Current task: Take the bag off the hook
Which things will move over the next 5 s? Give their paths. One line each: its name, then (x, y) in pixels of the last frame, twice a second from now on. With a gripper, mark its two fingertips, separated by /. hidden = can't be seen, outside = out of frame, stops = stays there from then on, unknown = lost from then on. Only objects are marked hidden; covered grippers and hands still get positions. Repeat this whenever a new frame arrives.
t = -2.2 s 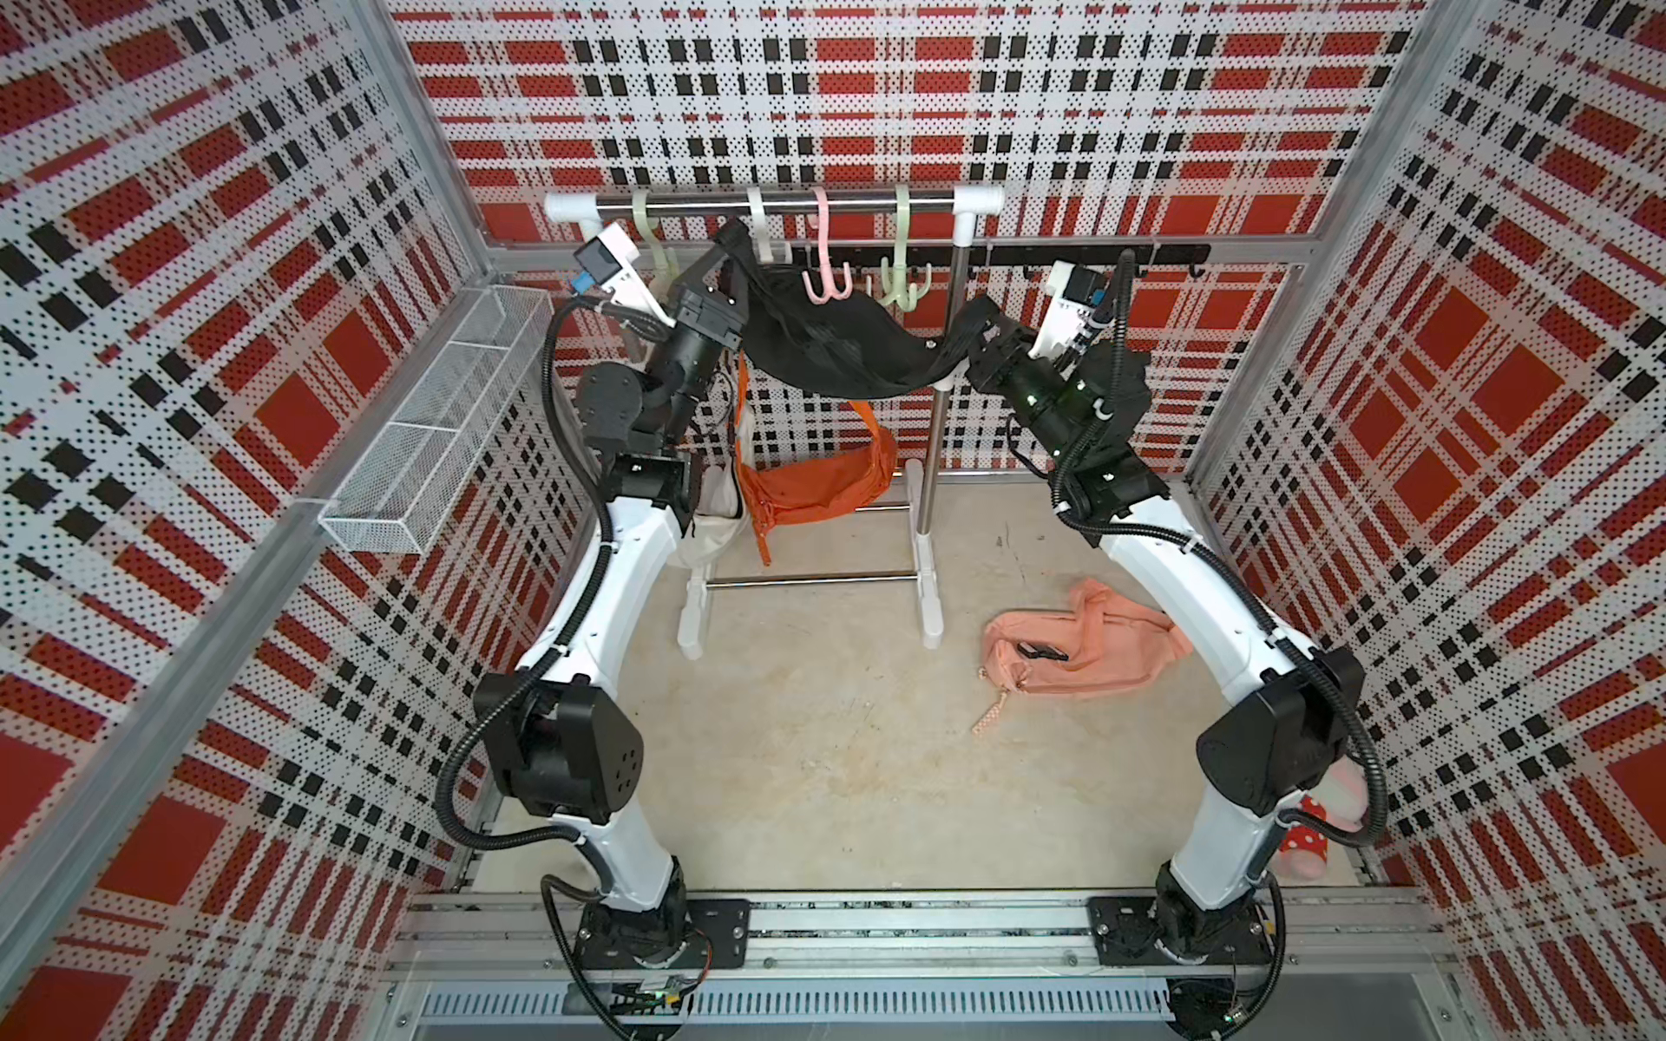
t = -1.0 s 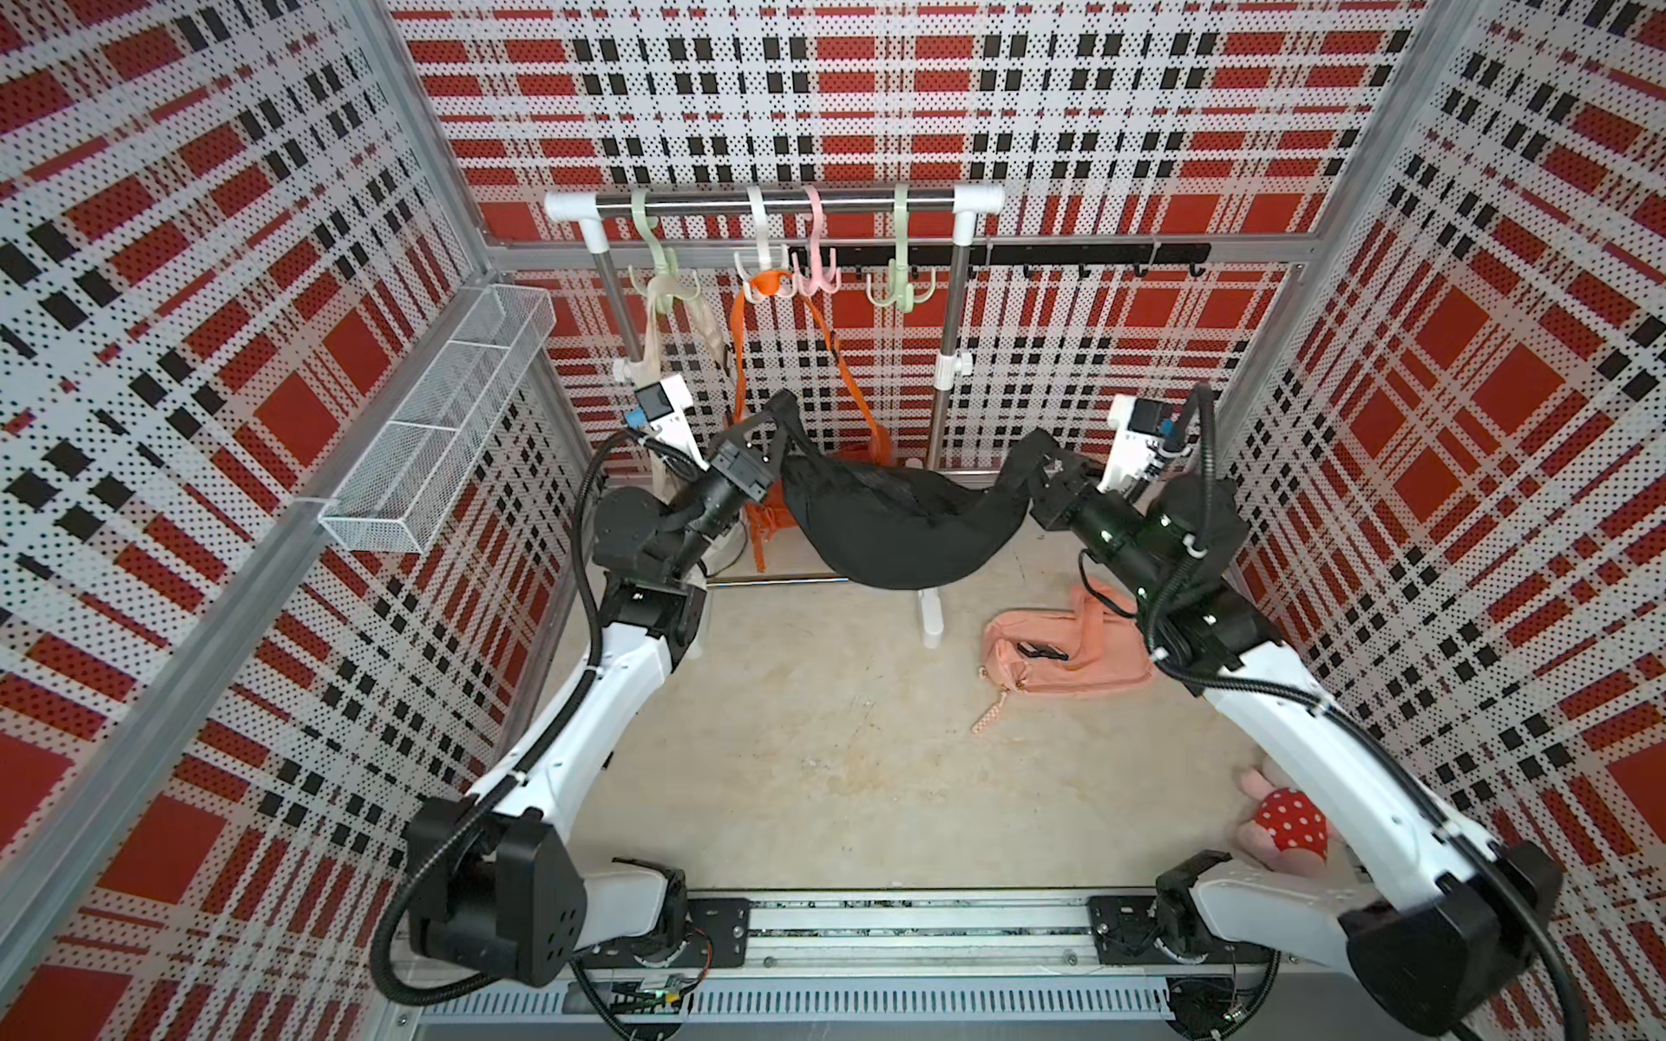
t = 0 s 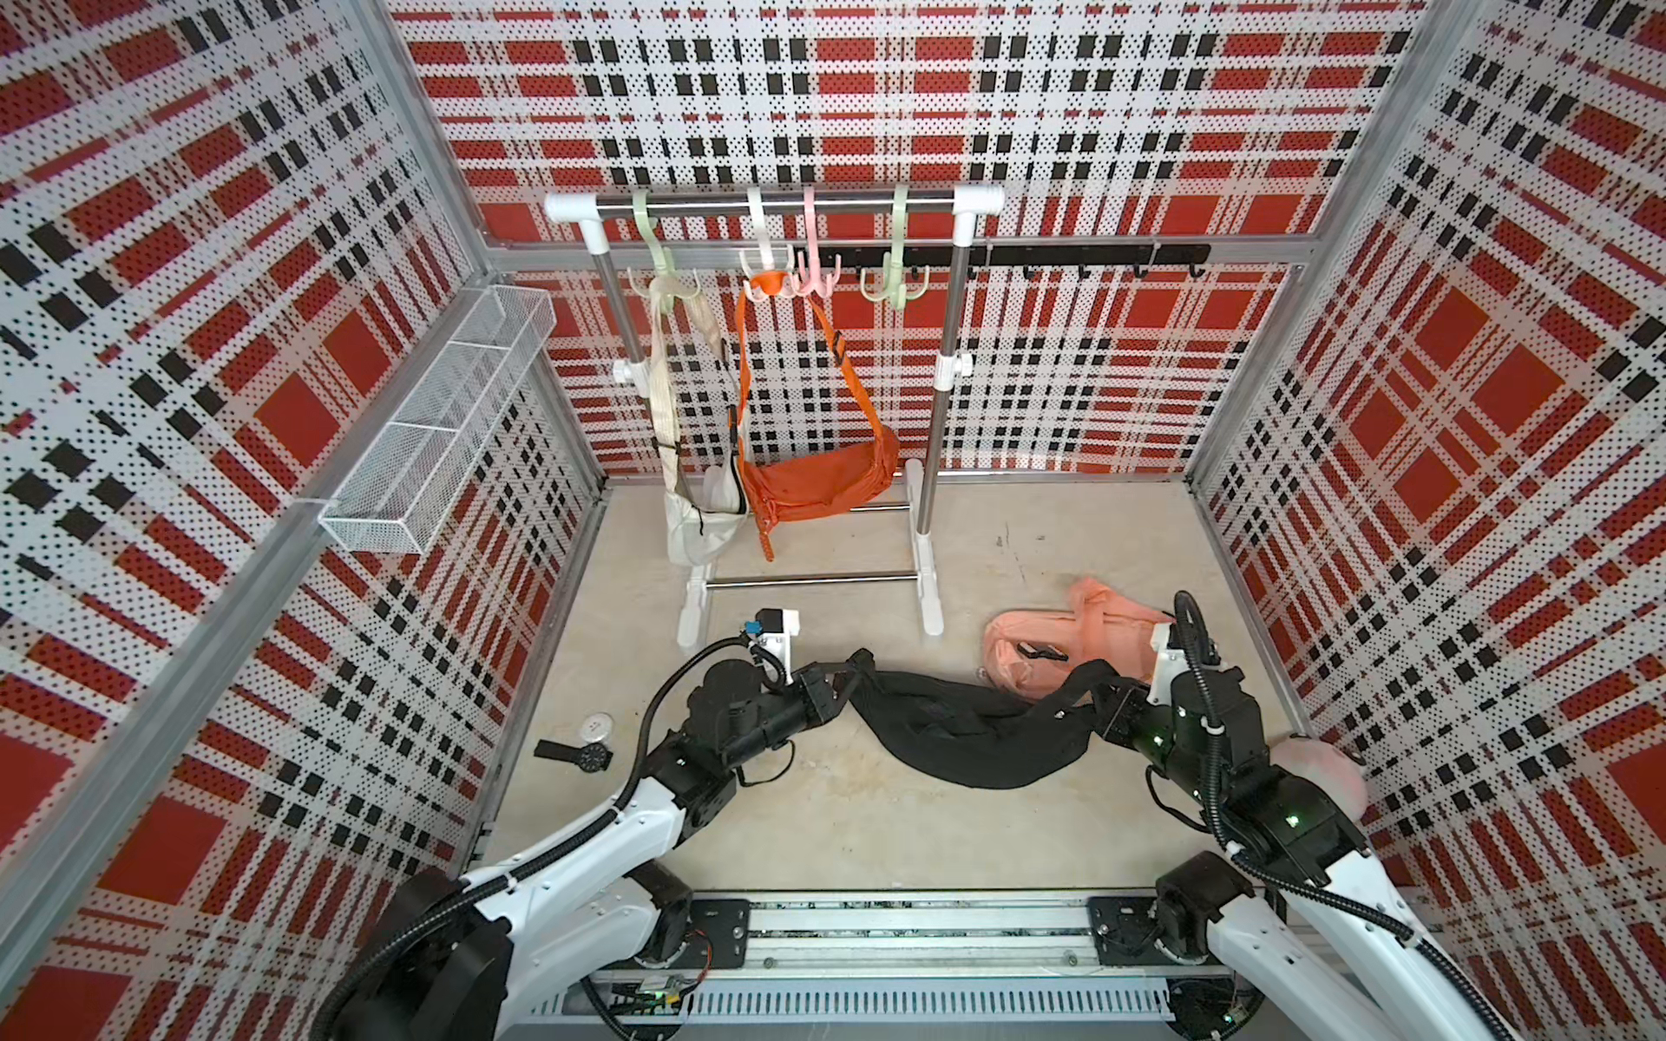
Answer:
black crescent bag: (974, 726) (952, 726) (916, 745) (930, 747) (960, 737) (924, 737) stops
robot's left gripper: (862, 669)/(863, 668) (852, 660)/(852, 659) (828, 666)/(828, 665) (844, 675)/(845, 674) (859, 660)/(862, 657) (829, 654)/(837, 646) (802, 646)/(818, 632) (778, 540)/(798, 533) (736, 453)/(765, 452) (733, 470)/(762, 467) (732, 474)/(755, 470)
robot's right gripper: (1091, 680)/(1094, 682) (1051, 671)/(1054, 672) (992, 648)/(995, 649) (1015, 645)/(1018, 645) (1044, 625)/(1047, 626) (1014, 638)/(1023, 640) (1020, 626)/(1047, 631) (994, 546)/(1020, 550) (933, 446)/(959, 443) (878, 458)/(907, 445) (870, 446)/(900, 433)

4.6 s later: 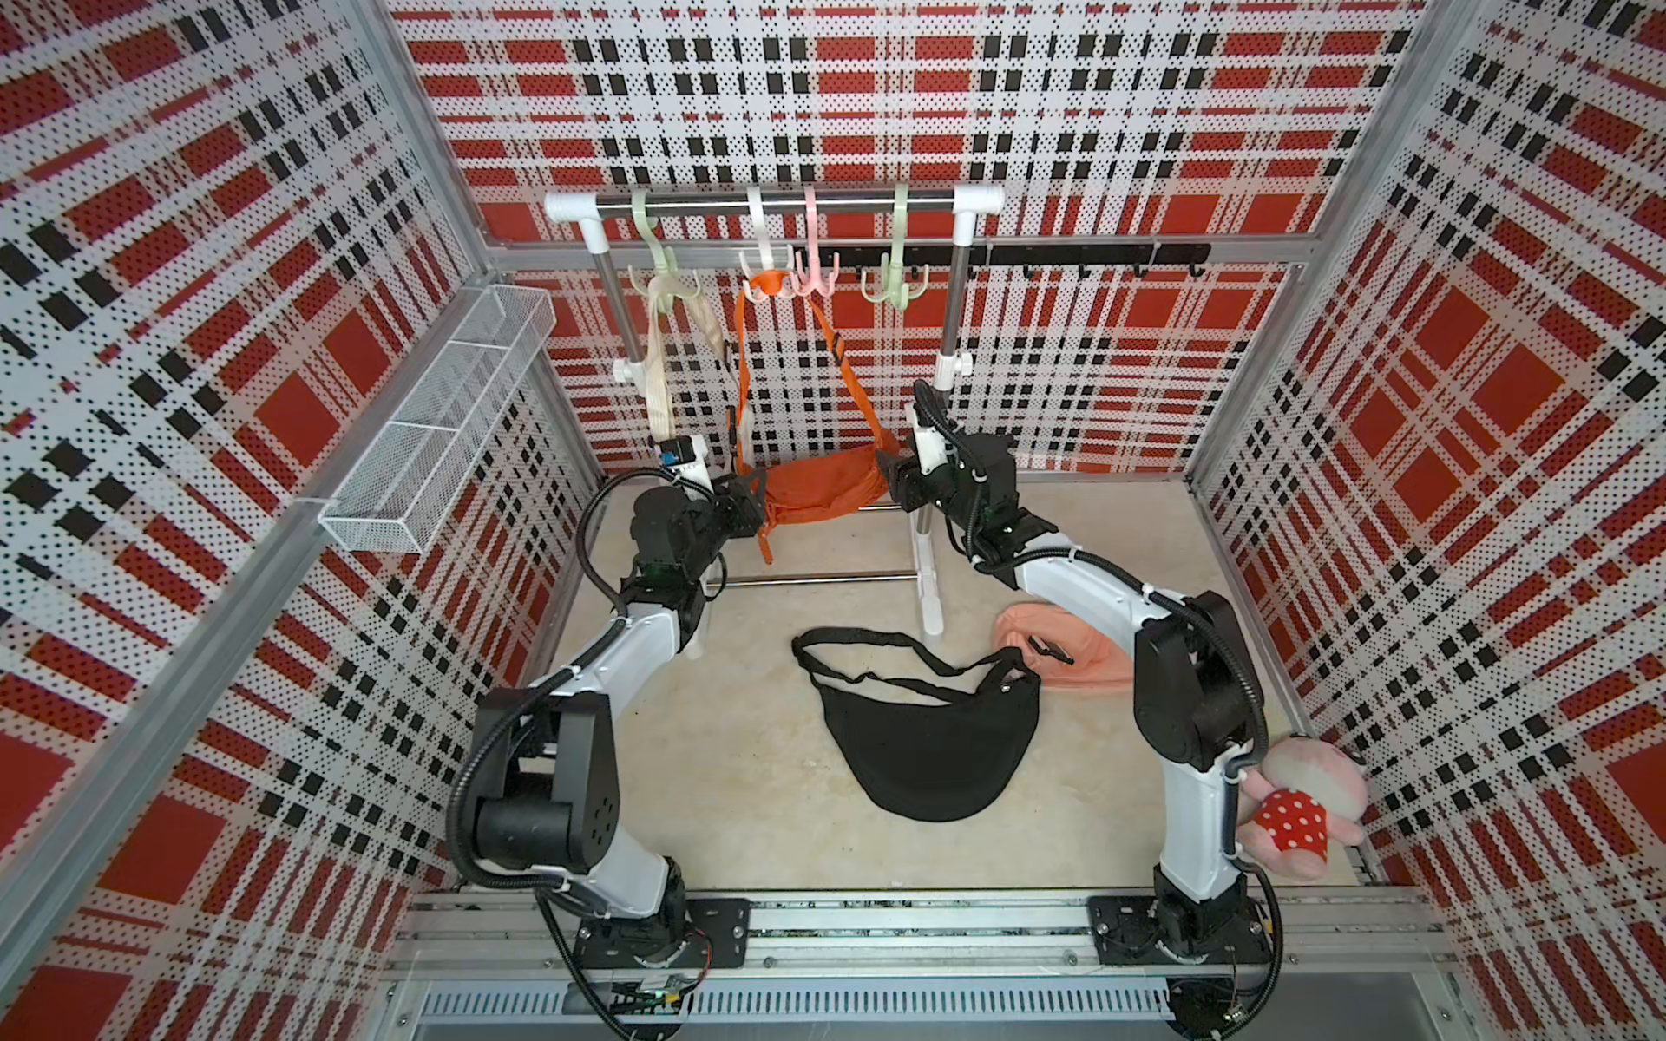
orange waist bag: (812, 461) (812, 461) (807, 456) (807, 459) (804, 448) (794, 411) (763, 336) (776, 336) (792, 392) (805, 489) (813, 630)
robot's left gripper: (735, 475)/(763, 472) (729, 474)/(752, 469) (731, 453)/(749, 448) (736, 449)/(742, 447) (733, 433)/(739, 431) (709, 393)/(715, 391) (648, 276)/(655, 275) (660, 255)/(667, 253) (655, 306)/(662, 305) (704, 426)/(711, 426) (655, 566)/(663, 564)
robot's right gripper: (875, 453)/(905, 440) (870, 448)/(900, 435) (869, 445)/(893, 434) (869, 423)/(885, 417) (875, 433)/(878, 432) (876, 392)/(880, 391) (875, 314)/(880, 312) (884, 324)/(887, 322) (924, 352)/(928, 351) (906, 466)/(909, 465) (944, 584)/(947, 584)

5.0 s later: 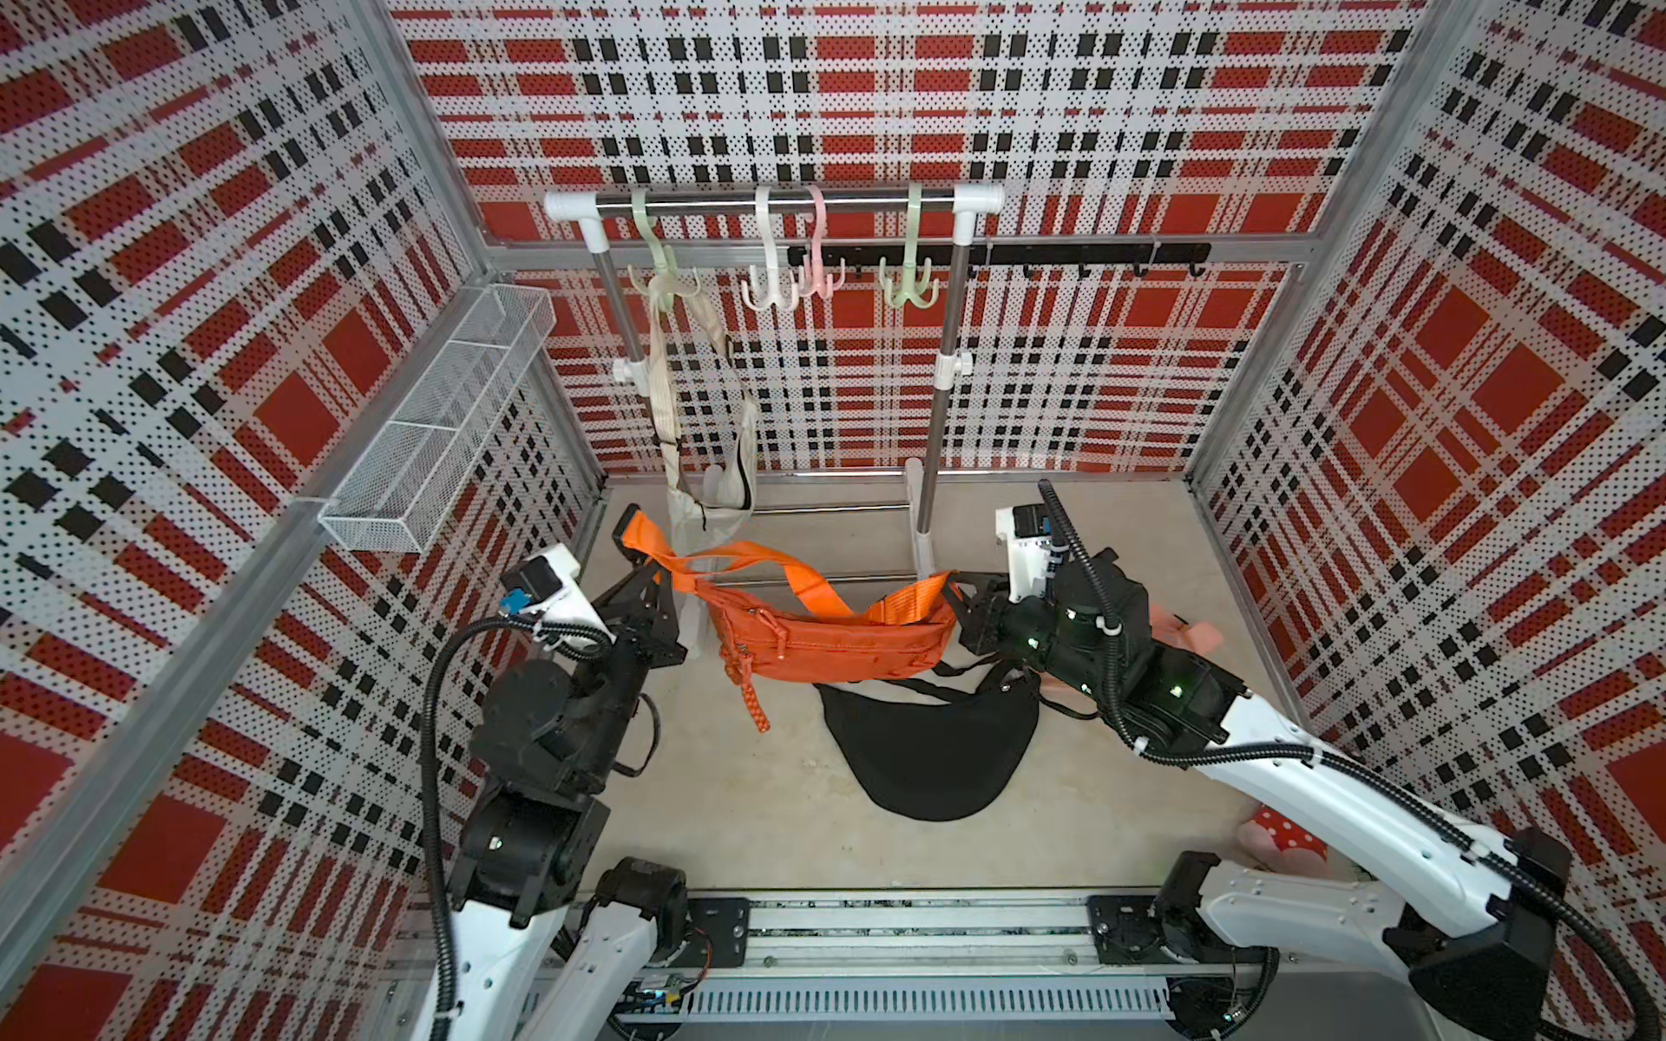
orange waist bag: (812, 627) (823, 671) (834, 721) (858, 772) (869, 777) (863, 747) (837, 726) (814, 738) stops
robot's left gripper: (658, 561)/(666, 558) (661, 610)/(668, 607) (675, 672)/(682, 667) (707, 737)/(712, 732) (720, 735)/(726, 730) (718, 716)/(723, 710) (700, 701)/(704, 695) (684, 715)/(690, 704) (655, 690)/(674, 660) (631, 654)/(655, 623) (625, 627)/(650, 600)
robot's right gripper: (941, 578)/(945, 578) (954, 621)/(957, 622) (960, 662)/(963, 662) (977, 720)/(981, 720) (985, 725)/(988, 726) (970, 700)/(973, 702) (930, 674)/(932, 676) (899, 694)/(902, 695) (905, 673)/(925, 679) (925, 624)/(948, 627) (924, 597)/(946, 598)

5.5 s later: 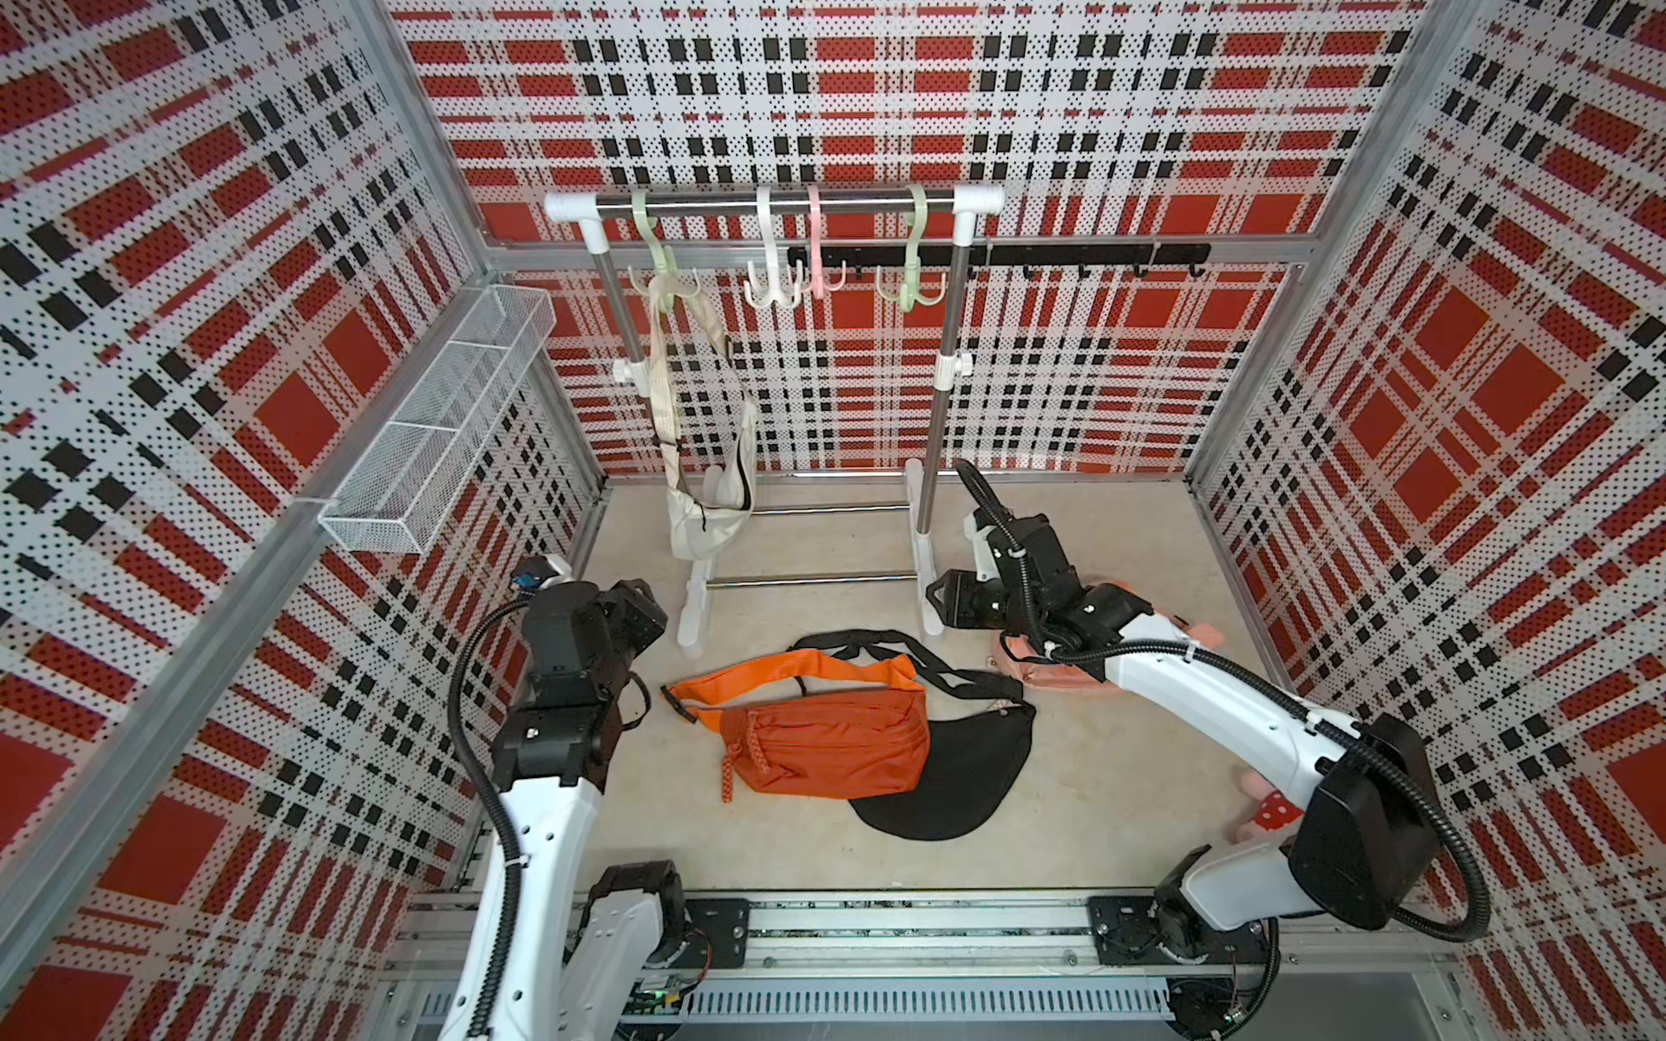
robot's left gripper: (617, 609)/(645, 585) (611, 590)/(644, 569) (581, 553)/(615, 532) (632, 516)/(668, 497) (614, 506)/(648, 490) (639, 463)/(676, 455) (655, 431)/(674, 428) (654, 397)/(659, 397) (658, 410)/(663, 410) (658, 377)/(663, 378) (667, 360)/(671, 362)
robot's right gripper: (928, 592)/(951, 594) (898, 543)/(921, 542) (838, 504)/(859, 503) (799, 470)/(819, 466) (772, 465)/(794, 457) (760, 458)/(781, 453) (771, 461)/(791, 457) (768, 436)/(791, 430) (769, 442)/(793, 431) (768, 465)/(791, 453) (769, 468)/(791, 454)

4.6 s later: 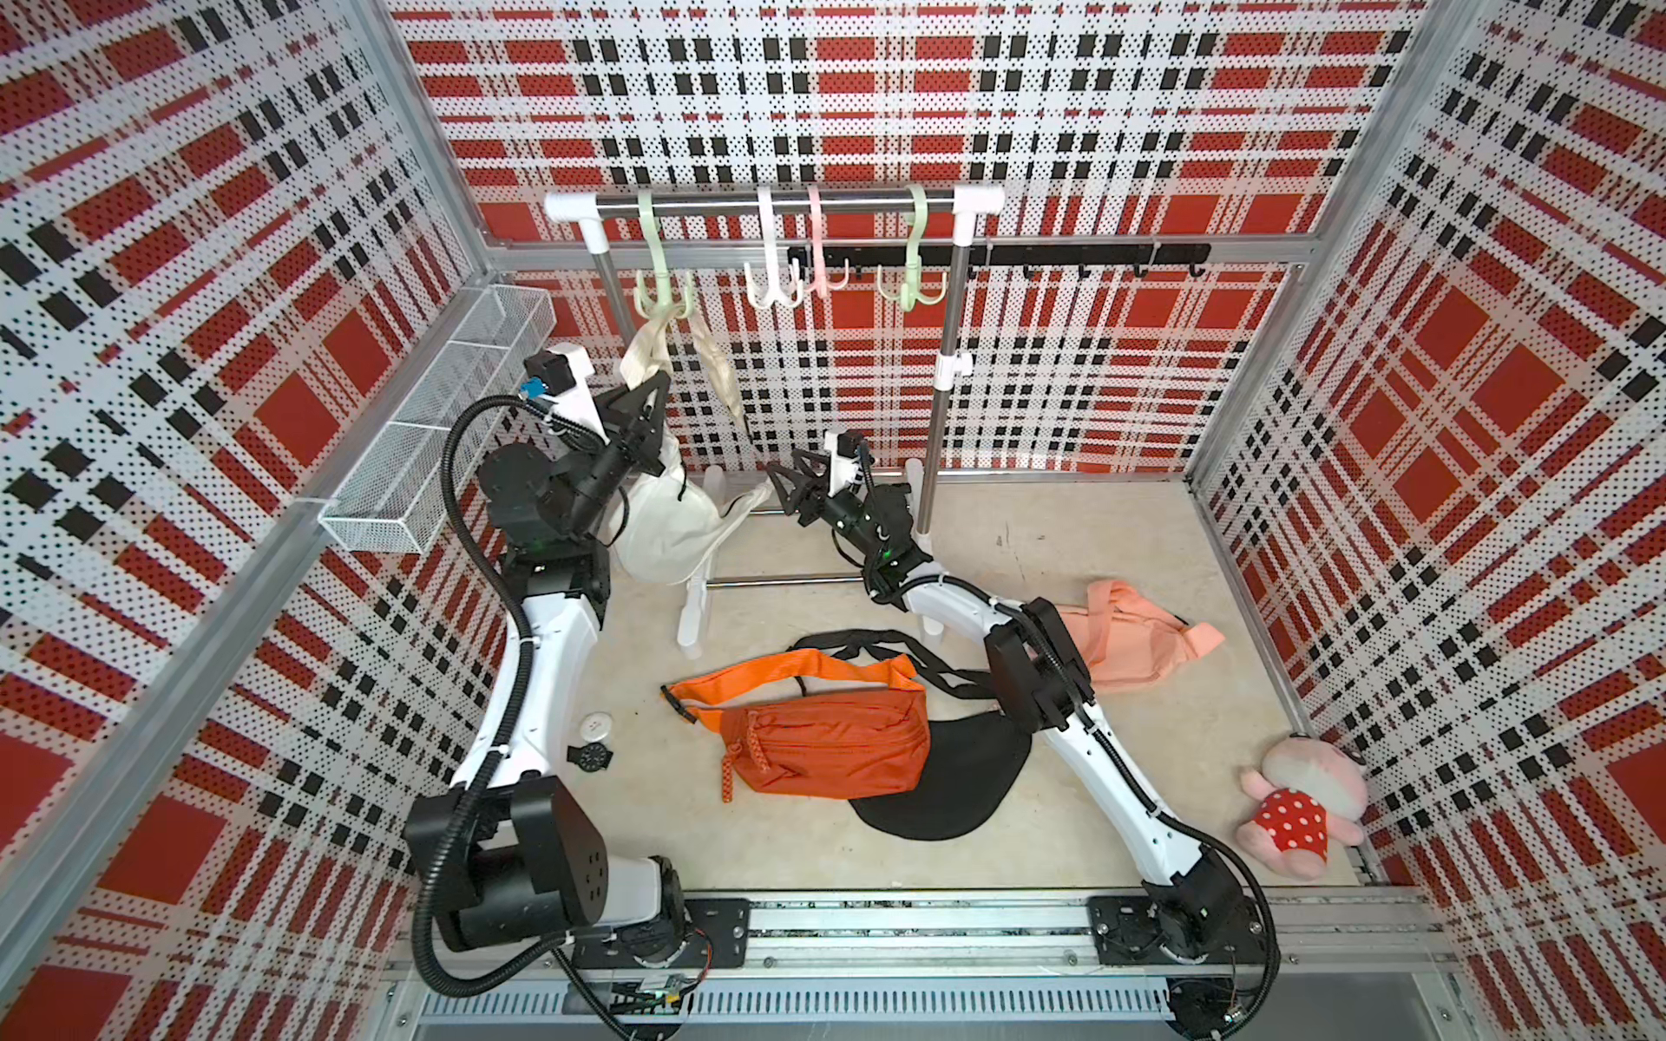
cream white bag: (677, 479) (682, 473) (681, 468) (678, 455) (692, 401) (707, 360) (720, 398) (754, 439) (778, 492) (723, 591) (703, 692)
robot's left gripper: (659, 375)/(664, 376) (669, 359)/(674, 360) (677, 357)/(682, 359) (668, 333)/(673, 336) (614, 283)/(620, 285) (621, 215)/(626, 216) (589, 238)/(594, 239) (677, 312)/(681, 314) (700, 364)/(705, 366) (635, 494)/(640, 493) (552, 609)/(557, 605)
robot's right gripper: (770, 462)/(794, 451) (769, 474)/(790, 461) (776, 480)/(777, 479) (791, 449)/(791, 448) (802, 369)/(803, 369) (854, 316)/(855, 315) (871, 381)/(872, 380) (888, 399)/(890, 398) (909, 441)/(910, 440) (824, 546)/(825, 545) (743, 674)/(743, 673)

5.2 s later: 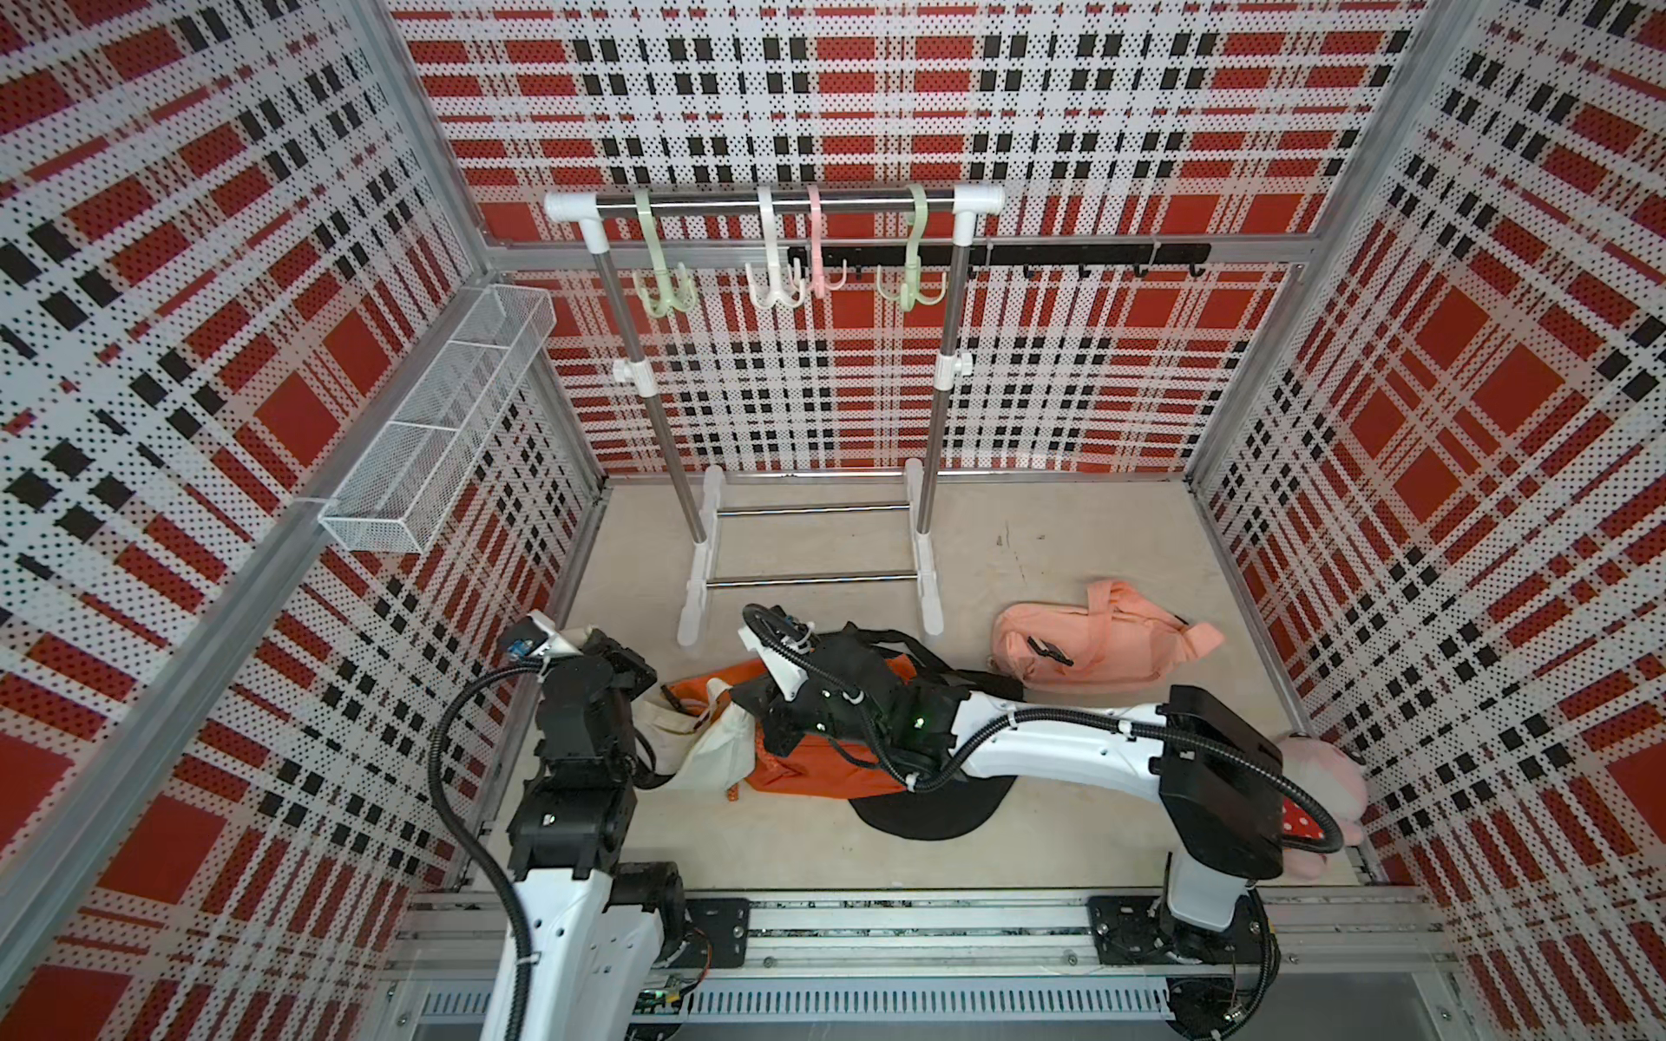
robot's left gripper: (595, 638)/(599, 634) (610, 632)/(614, 628) (617, 624)/(622, 620) (632, 644)/(642, 633) (591, 619)/(615, 590) (575, 588)/(604, 561) (591, 565)/(620, 544) (608, 623)/(669, 599) (598, 646)/(663, 617) (639, 651)/(706, 639) (615, 620)/(680, 596)
robot's right gripper: (732, 694)/(733, 693) (774, 623)/(775, 623) (777, 624)/(778, 624) (781, 623)/(781, 623) (781, 615)/(796, 611) (794, 581)/(818, 573) (834, 569)/(862, 560) (1087, 534)/(1148, 547) (1099, 605)/(1158, 611) (1112, 594)/(1178, 605) (1115, 600)/(1181, 613)

